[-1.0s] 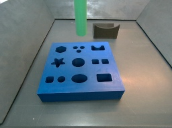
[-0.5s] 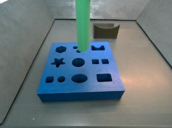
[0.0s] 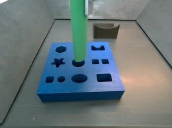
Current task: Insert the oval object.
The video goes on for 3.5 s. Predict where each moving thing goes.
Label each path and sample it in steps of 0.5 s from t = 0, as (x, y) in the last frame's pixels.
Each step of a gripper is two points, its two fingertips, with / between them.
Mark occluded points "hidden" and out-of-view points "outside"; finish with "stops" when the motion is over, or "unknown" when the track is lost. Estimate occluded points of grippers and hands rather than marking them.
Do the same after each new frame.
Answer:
green oval peg: (79, 28) (76, 32) (73, 37) (73, 44) (74, 49) (76, 53) (78, 59) (80, 64)
gripper: (89, 12)/(74, 9) (84, 21)/(73, 16) (78, 29)/(73, 21) (75, 37)/(73, 27) (77, 44)/(77, 34) (78, 50)/(78, 40) (79, 50)/(80, 40) (81, 60)/(83, 49)

